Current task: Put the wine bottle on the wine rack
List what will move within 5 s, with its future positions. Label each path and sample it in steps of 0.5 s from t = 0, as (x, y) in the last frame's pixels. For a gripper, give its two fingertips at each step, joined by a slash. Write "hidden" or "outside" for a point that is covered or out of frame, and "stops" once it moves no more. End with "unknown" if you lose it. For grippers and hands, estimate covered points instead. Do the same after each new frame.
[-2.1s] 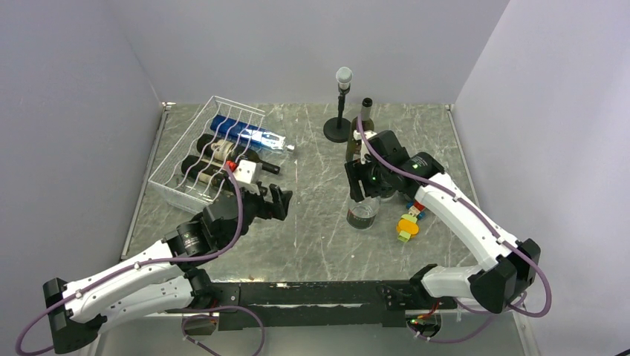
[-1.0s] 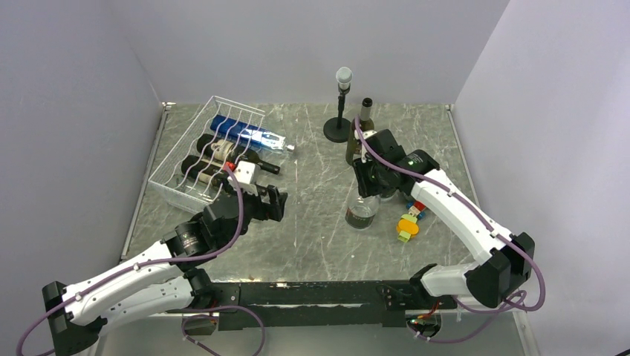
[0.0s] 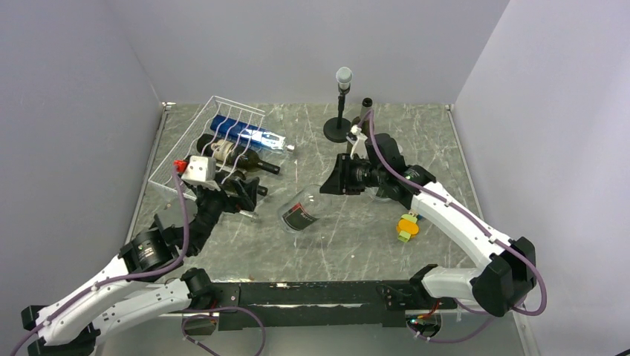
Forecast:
clear bottle with dark red-marked label: (303, 208) (273, 194) (245, 186) (230, 172) (219, 157) (205, 149) (196, 151) (185, 156) (181, 163) (188, 167) (186, 171)
robot's left gripper: (224, 172)/(257, 177) (201, 162)/(236, 166) (173, 160)/(208, 164) (170, 162)/(205, 166) (172, 164)/(206, 168) (166, 170)/(199, 172) (161, 176)/(193, 179) (156, 180)/(187, 182) (155, 181)/(186, 183) (155, 183)/(185, 184) (151, 187)/(181, 187)
robot's right gripper: (321, 189)/(329, 189) (296, 175)/(302, 175) (261, 164)/(268, 163) (244, 145)/(250, 145) (234, 136)/(240, 139) (225, 126)/(231, 130) (220, 129)/(225, 133) (209, 135)/(214, 140) (210, 147)/(214, 152) (214, 152)/(219, 157) (209, 170)/(213, 175)

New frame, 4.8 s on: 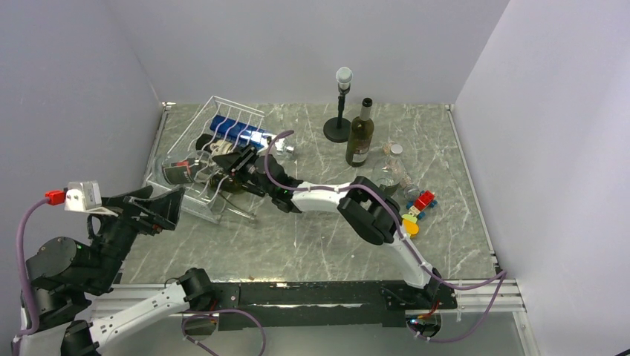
robot's left gripper: (152, 186)/(182, 187) (152, 187)/(182, 187) (153, 187)/(183, 187) (151, 187)/(181, 186) (155, 183)/(186, 183) (208, 178)/(241, 182) (255, 171)/(285, 182) (261, 174)/(291, 186) (255, 174)/(285, 185) (252, 174)/(282, 185) (250, 175)/(280, 185)
robot's right gripper: (213, 159)/(217, 165) (199, 186)/(203, 192) (193, 191)/(200, 203) (194, 198)/(206, 215) (211, 204)/(224, 217) (263, 182)/(289, 187) (330, 172)/(361, 172) (387, 157)/(421, 160) (384, 157)/(410, 158) (384, 160)/(403, 160) (387, 159)/(398, 159)

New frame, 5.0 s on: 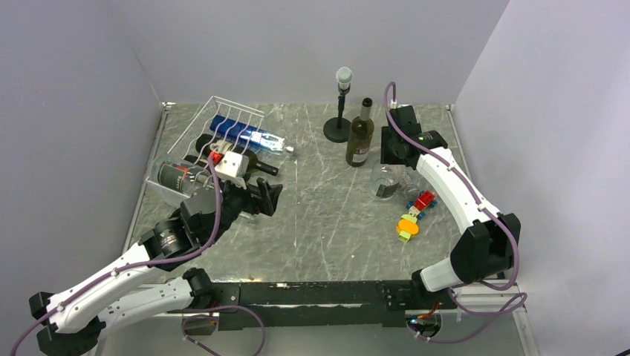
round clear bottle with silver cap: (389, 177) (389, 177) (377, 182) (352, 192) (328, 184) (298, 170) (261, 148) (231, 139) (208, 136) (198, 135) (200, 144)
robot's left gripper: (250, 175)/(280, 185) (248, 175)/(279, 185) (248, 176)/(278, 185) (248, 181)/(278, 189) (241, 181)/(272, 189) (219, 174)/(251, 178) (202, 175)/(235, 179) (192, 178)/(225, 180) (175, 180)/(207, 181) (171, 184)/(203, 185) (165, 186)/(196, 186)
robot's right gripper: (387, 159)/(398, 159) (386, 159)/(397, 159) (381, 166)/(392, 166) (359, 174)/(367, 176) (349, 169)/(355, 172) (326, 153)/(331, 156) (286, 129)/(290, 134) (253, 122)/(258, 127) (230, 122)/(235, 127) (224, 121)/(229, 126) (225, 138)/(230, 143)

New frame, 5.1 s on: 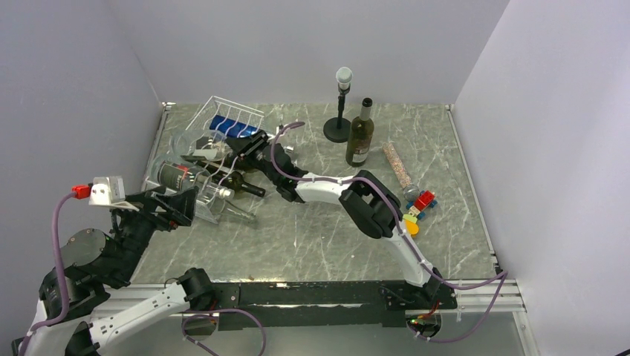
olive green wine bottle with brown label: (360, 137) (360, 137) (360, 137) (360, 137) (360, 137) (360, 137) (360, 137) (360, 137) (359, 137) (349, 145) (334, 179)
robot's left gripper: (165, 186)/(196, 186) (165, 187)/(196, 186) (164, 189)/(195, 187) (162, 189)/(193, 187) (170, 188)/(201, 186) (194, 184)/(224, 184) (215, 174)/(248, 177) (247, 176)/(276, 181) (265, 174)/(289, 179) (278, 176)/(300, 185) (304, 202)/(321, 223)
robot's right gripper: (226, 141)/(230, 146) (217, 159)/(222, 164) (217, 164)/(225, 173) (218, 170)/(233, 185) (245, 175)/(264, 188) (317, 134)/(346, 140) (365, 100)/(396, 101) (354, 106)/(379, 103) (359, 114)/(367, 113) (352, 121)/(361, 120) (346, 151)/(352, 148)

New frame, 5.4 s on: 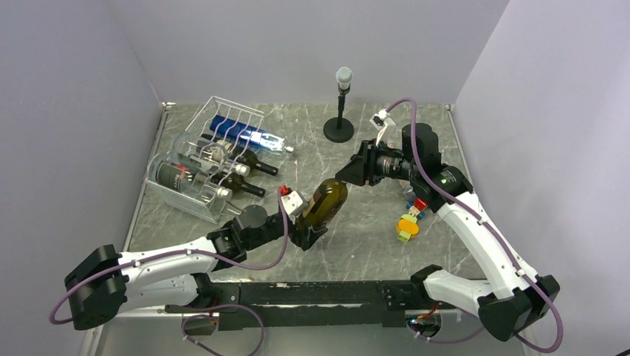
olive green wine bottle with brown label: (323, 205) (324, 204) (321, 201) (311, 204) (306, 212) (305, 219) (303, 222) (300, 222) (301, 216) (304, 202) (305, 174)
robot's left gripper: (310, 203)/(326, 227) (312, 204)/(326, 224) (306, 196)/(317, 220) (293, 187)/(299, 211) (296, 199)/(294, 220) (294, 202)/(292, 221) (293, 202)/(292, 221) (290, 203)/(289, 222) (287, 205)/(286, 225) (286, 193)/(294, 220) (269, 184)/(288, 211)
robot's right gripper: (337, 174)/(342, 173) (336, 175)/(341, 173) (344, 175)/(365, 167) (361, 182)/(383, 159) (344, 226)/(353, 193) (340, 247)/(346, 215) (339, 254)/(344, 223) (339, 249)/(341, 234) (339, 245)/(340, 235) (347, 227)/(350, 217) (342, 205)/(348, 197)

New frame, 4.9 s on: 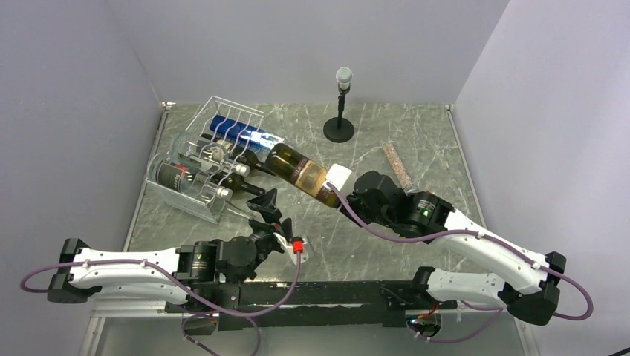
olive green wine bottle with brown label: (309, 179) (279, 151) (243, 128) (227, 129) (222, 133) stops
robot's left gripper: (276, 190)/(290, 217) (225, 163)/(262, 182) (179, 165)/(209, 171) (181, 168)/(212, 174) (184, 171)/(215, 177) (185, 173)/(216, 179) (186, 174)/(216, 180) (186, 175)/(216, 180) (185, 176)/(215, 181) (188, 178)/(213, 183) (267, 182)/(301, 196)
robot's right gripper: (346, 209)/(352, 200) (314, 183)/(320, 176) (272, 152)/(277, 145) (262, 158)/(266, 151) (256, 160)/(261, 153) (258, 158)/(261, 150) (249, 156)/(257, 139) (254, 158)/(265, 135) (258, 161)/(270, 135) (292, 161)/(316, 139) (355, 171)/(385, 164)

